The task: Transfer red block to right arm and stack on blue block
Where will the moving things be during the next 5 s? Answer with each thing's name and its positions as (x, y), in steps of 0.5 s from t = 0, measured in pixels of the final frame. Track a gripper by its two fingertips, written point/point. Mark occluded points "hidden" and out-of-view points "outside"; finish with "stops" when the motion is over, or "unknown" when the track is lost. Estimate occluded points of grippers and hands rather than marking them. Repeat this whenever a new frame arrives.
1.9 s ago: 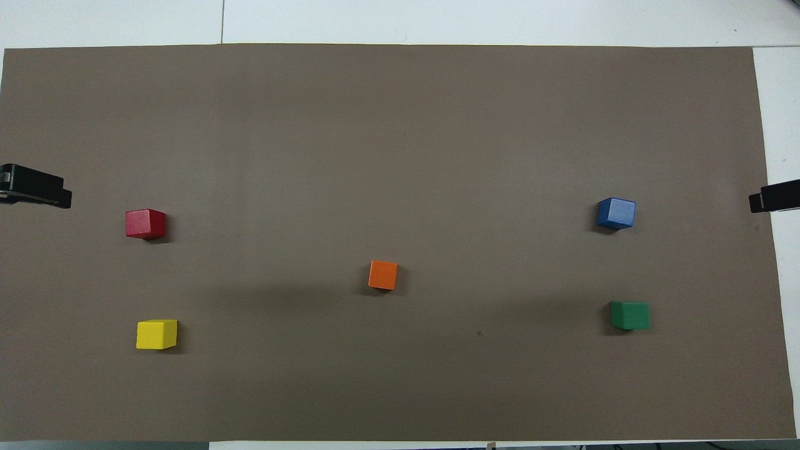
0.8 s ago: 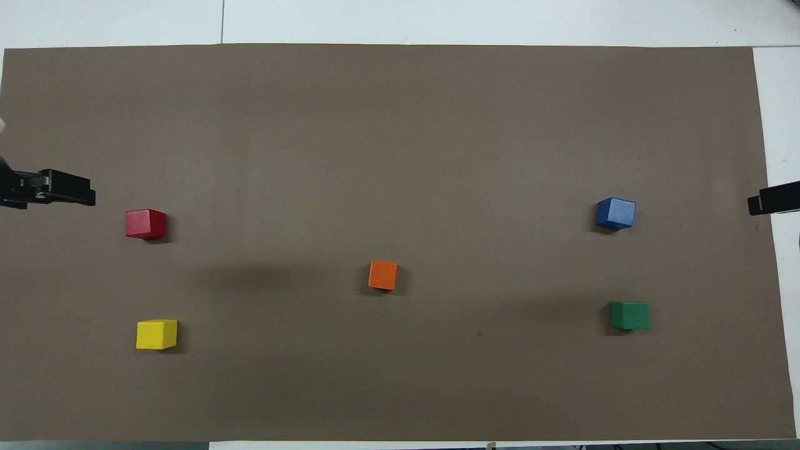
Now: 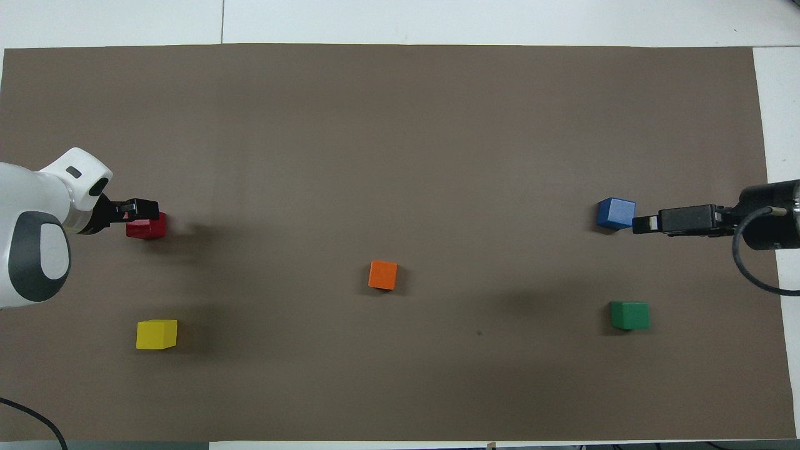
red block: (145, 224) (145, 224) (145, 227) (151, 207) (196, 239) (233, 258) (264, 271) (270, 277) (273, 276) (276, 274) (282, 280)
robot's left gripper: (154, 210)/(109, 217) (166, 216)/(125, 223) (155, 220)/(129, 226) (179, 182)/(151, 205) (212, 214)/(198, 259) (257, 232)/(253, 281) (279, 243)/(277, 291) (279, 249)/(278, 295) (279, 249)/(279, 295) (284, 246)/(284, 292) (291, 252)/(292, 299)
robot's right gripper: (668, 227)/(636, 225) (605, 234)/(600, 231) (555, 254)/(571, 249) (488, 266)/(528, 259) (449, 284)/(503, 273) (415, 287)/(470, 276) (361, 281)/(398, 276) (313, 276)/(348, 272) (280, 273)/(315, 272) (263, 276)/(295, 276) (243, 281)/(280, 282)

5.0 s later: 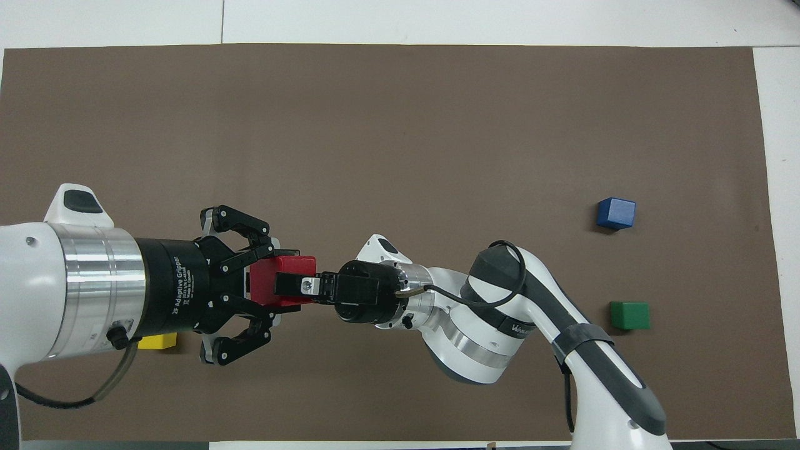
red block: (282, 280) (285, 284) (286, 285) (289, 279) (313, 252) (365, 221) (413, 226) (486, 220) (572, 222) (637, 221) (639, 213)
robot's left gripper: (291, 253)/(292, 299) (292, 256)/(294, 302) (294, 256)/(295, 302) (288, 238)/(289, 311) (208, 206)/(209, 290) (96, 214)/(56, 275) (52, 184)/outside (56, 200)/outside (82, 209)/(11, 222) (68, 215)/outside (18, 235)/outside
robot's right gripper: (243, 281)/(278, 282) (252, 271)/(284, 271) (251, 270)/(275, 269) (254, 265)/(277, 264) (279, 240)/(297, 237) (336, 208)/(340, 199) (389, 216)/(381, 210) (474, 212)/(452, 210) (582, 213)/(553, 214) (654, 213)/(622, 213) (648, 205)/(618, 202)

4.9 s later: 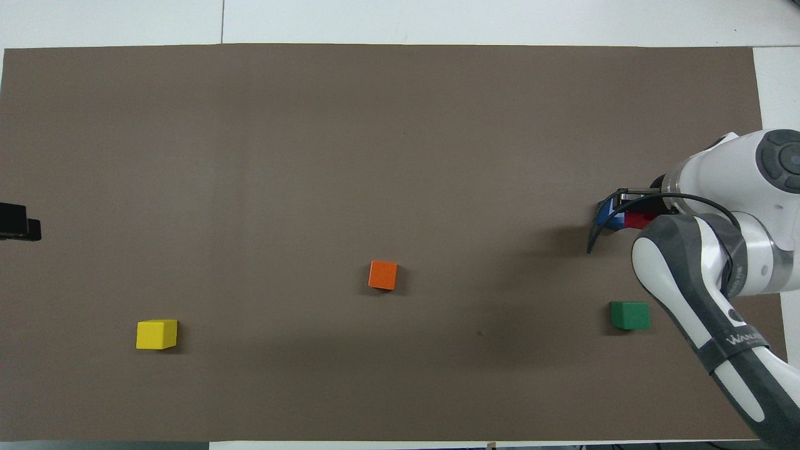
red block: (641, 214) (632, 209) (624, 204) stops
robot's left gripper: (26, 228)/outside (91, 220)/(16, 227) (112, 190)/(41, 197) (117, 191)/(49, 198) (116, 191)/(48, 198) (115, 195)/(48, 202) (95, 216)/(22, 224) (98, 214)/(26, 222) (105, 206)/(35, 214) stops
robot's right gripper: (652, 207)/(622, 205) (640, 202)/(611, 197) (636, 200)/(608, 193) (635, 199)/(608, 192) (638, 201)/(604, 192) (648, 197)/(601, 185) (677, 167)/(621, 156) (706, 152)/(642, 141) (763, 177)/(692, 182) (792, 166)/(720, 172) (776, 161)/(703, 165)

